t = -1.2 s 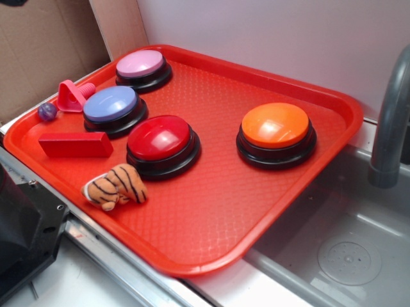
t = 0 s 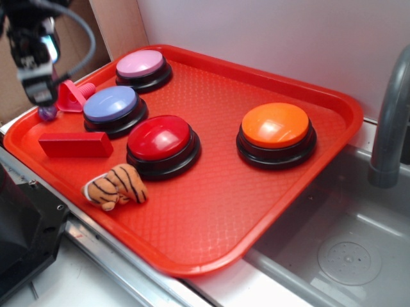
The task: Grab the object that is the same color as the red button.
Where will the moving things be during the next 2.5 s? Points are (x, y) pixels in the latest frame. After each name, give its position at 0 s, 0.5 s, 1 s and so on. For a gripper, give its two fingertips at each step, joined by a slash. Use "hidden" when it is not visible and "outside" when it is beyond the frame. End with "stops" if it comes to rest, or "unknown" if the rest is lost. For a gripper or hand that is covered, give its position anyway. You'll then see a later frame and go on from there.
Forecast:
red rectangular block: (76, 145) (76, 145) (76, 145) (75, 142) (74, 126) (73, 114)
robot's right gripper: (51, 60)/(54, 93) (51, 108)/(56, 140) (52, 126)/(56, 157) (64, 135)/(66, 163) (62, 142)/(62, 157) (60, 115)/(66, 128)

